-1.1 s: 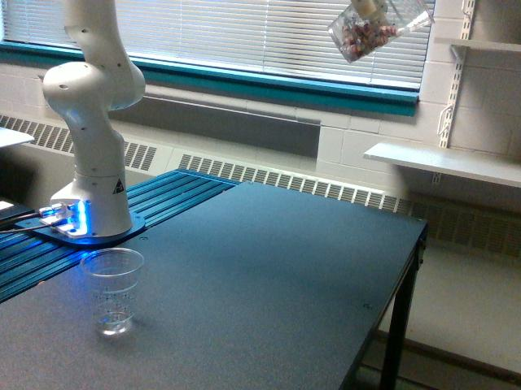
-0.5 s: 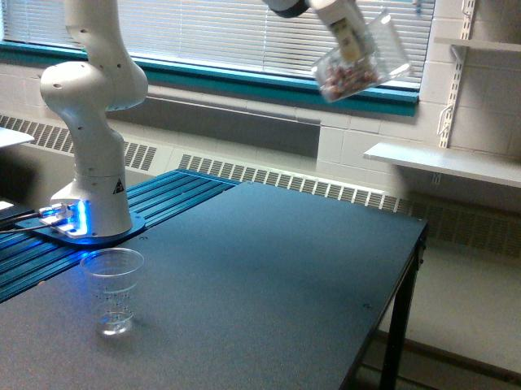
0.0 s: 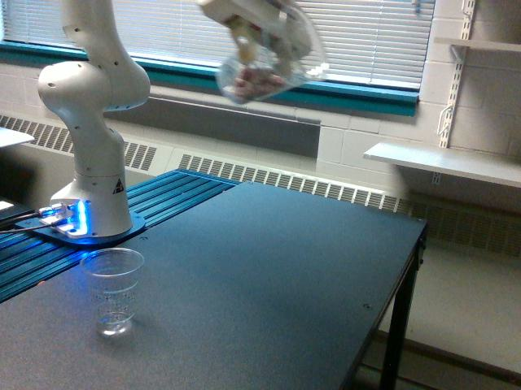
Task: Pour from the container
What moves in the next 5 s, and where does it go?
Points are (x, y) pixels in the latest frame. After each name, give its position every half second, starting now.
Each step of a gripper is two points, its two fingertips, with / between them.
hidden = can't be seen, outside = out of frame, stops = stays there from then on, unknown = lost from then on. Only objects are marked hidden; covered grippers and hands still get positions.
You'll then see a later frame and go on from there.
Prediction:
clear plastic container: (273, 62) (239, 71) (209, 96) (154, 108) (140, 154) (117, 180) (93, 204) (93, 210) (91, 214) (96, 216) (101, 217)
red and white candies: (256, 84) (222, 93) (190, 115) (142, 124) (129, 162) (107, 183) (84, 202) (84, 208) (87, 222) (100, 257) (111, 287)
gripper: (264, 71)/(268, 73) (228, 82)/(232, 83) (197, 106)/(201, 108) (142, 117)/(147, 118) (131, 156)/(136, 157) (109, 179)/(114, 179) (82, 199)/(87, 200) (83, 203)/(87, 204) (80, 206)/(85, 206) (89, 204)/(93, 204) (88, 208)/(93, 209)

